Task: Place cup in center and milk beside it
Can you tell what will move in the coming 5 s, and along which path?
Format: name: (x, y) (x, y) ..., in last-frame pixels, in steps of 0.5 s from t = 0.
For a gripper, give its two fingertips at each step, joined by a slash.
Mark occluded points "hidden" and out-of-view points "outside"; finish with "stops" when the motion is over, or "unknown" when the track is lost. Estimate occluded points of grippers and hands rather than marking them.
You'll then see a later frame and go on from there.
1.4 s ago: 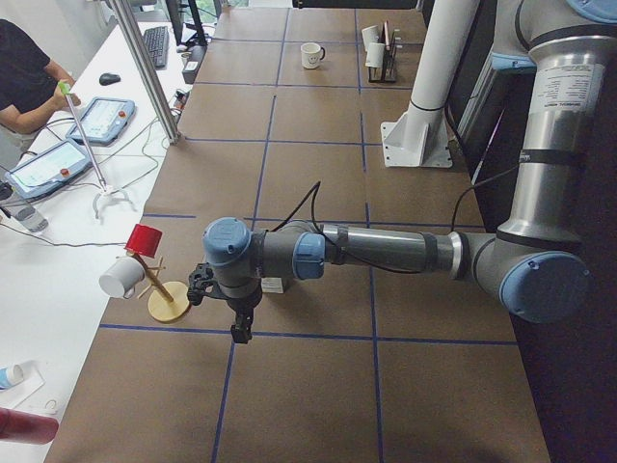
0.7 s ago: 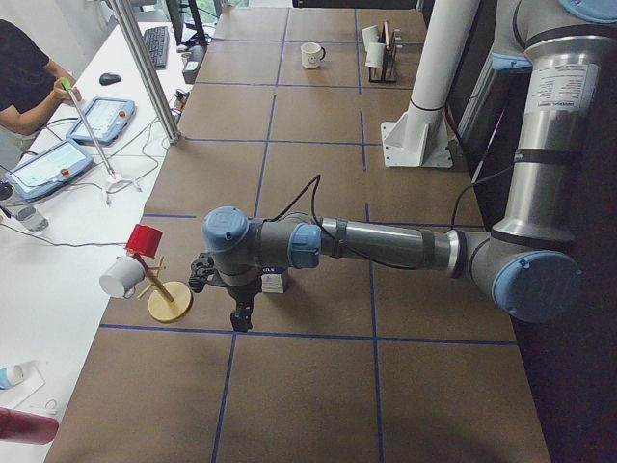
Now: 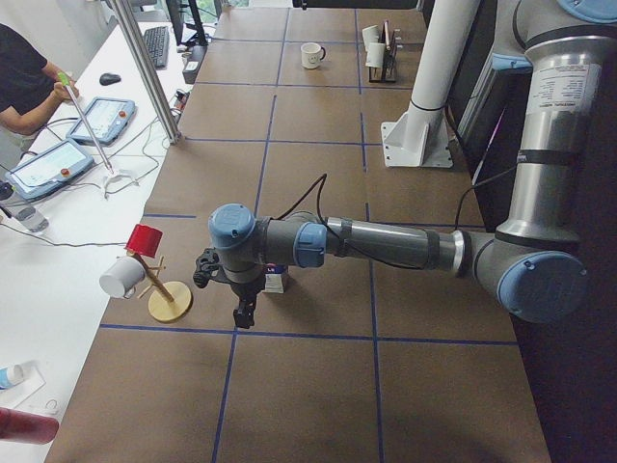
white mug with dark handle: (311, 56) (311, 56) (311, 56) (311, 58) (308, 66) (305, 75) (298, 91) (289, 112) (281, 128) stops
blue and white milk carton: (272, 267) (272, 267) (272, 267) (272, 267) (272, 267) (272, 267) (272, 267) (272, 267) (272, 267) (272, 265) (273, 230)
robot's left gripper: (250, 324)/(261, 291) (249, 323)/(260, 290) (250, 323)/(261, 290) (250, 320)/(261, 288) (248, 317)/(259, 286) (246, 315)/(258, 284) (247, 313)/(259, 281) (248, 311)/(260, 279) (240, 281)/(249, 250) (254, 262)/(261, 234) (260, 270)/(267, 246)
robot's right gripper: (306, 17)/(304, 10) (308, 28)/(307, 23) (311, 45)/(311, 39) (313, 55)/(313, 46) (311, 59)/(310, 53) (306, 63)/(306, 63) (299, 98)/(299, 97) (288, 117)/(288, 116) (285, 122)/(286, 120) (273, 96)/(280, 90) (270, 81)/(279, 76)

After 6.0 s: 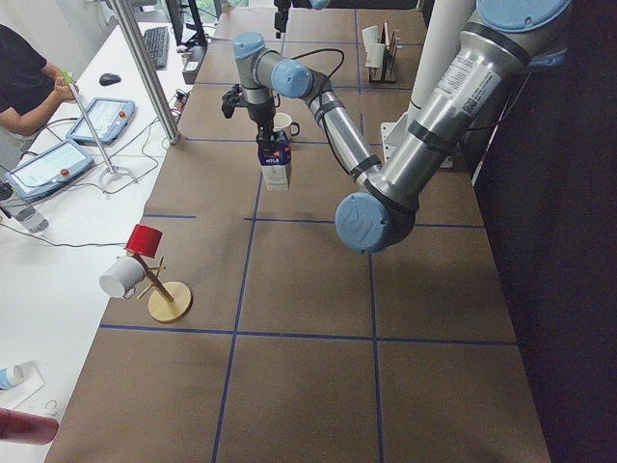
blue and white milk carton: (276, 161) (278, 149) (281, 137) (282, 131) stops
robot's left gripper: (268, 159)/(270, 150) (282, 132)/(283, 125) (278, 127)/(280, 121) (278, 127)/(280, 117) (270, 131)/(276, 114) (255, 170)/(265, 149) (226, 254)/(246, 230) (225, 316)/(244, 284) (236, 323)/(251, 289) (248, 317)/(256, 282) (255, 325)/(263, 290)
robot's right gripper: (280, 44)/(285, 39) (290, 37)/(292, 31) (294, 36)/(296, 30) (294, 36)/(296, 30) (294, 36)/(296, 30) (293, 34)/(296, 28) (294, 19)/(294, 13) (304, 11)/(301, 5) (310, 12)/(308, 7) stops

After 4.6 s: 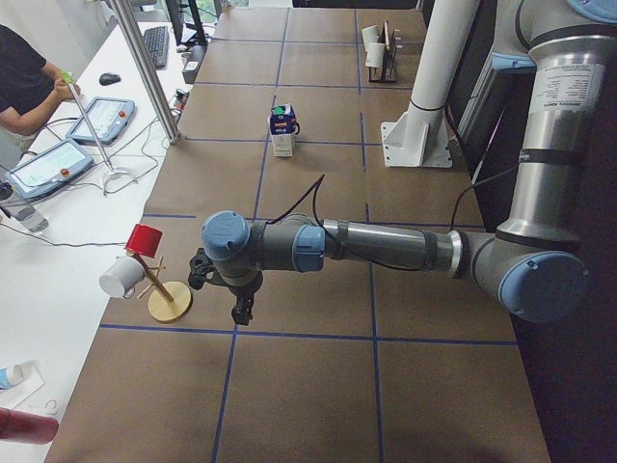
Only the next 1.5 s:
robot's left gripper: (249, 317)/(257, 283) (256, 327)/(264, 292) stops

